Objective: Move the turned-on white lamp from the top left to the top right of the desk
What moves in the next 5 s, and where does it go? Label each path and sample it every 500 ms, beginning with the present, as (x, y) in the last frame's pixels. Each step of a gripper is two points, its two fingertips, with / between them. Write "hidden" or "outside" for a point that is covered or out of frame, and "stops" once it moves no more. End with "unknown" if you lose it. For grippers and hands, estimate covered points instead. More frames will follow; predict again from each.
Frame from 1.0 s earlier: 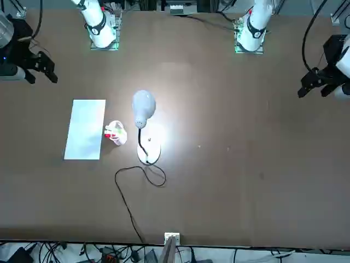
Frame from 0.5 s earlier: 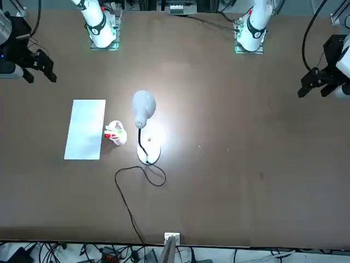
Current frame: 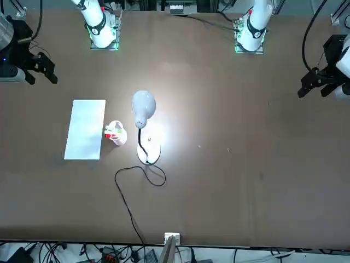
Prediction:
white gooseneck desk lamp: (146, 128) (146, 128) (146, 128) (146, 128) (146, 128) (146, 128) (145, 129) (144, 130) (144, 132) (114, 136) (75, 140)
left gripper: (33, 84)/(56, 83) (42, 87)/(65, 85) (83, 88)/(105, 85) (117, 95)/(137, 92) (127, 106)/(147, 104) (130, 114)/(149, 112) (129, 120)/(148, 118) (127, 126)/(145, 125) (126, 131)/(143, 131) outside outside

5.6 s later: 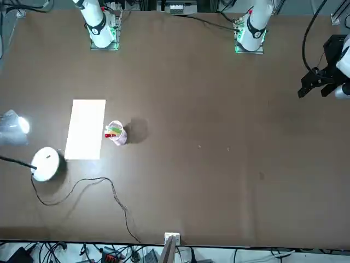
white gooseneck desk lamp: (26, 146) (26, 149) (26, 152) (28, 154) (30, 156) (31, 157) (32, 156) stops

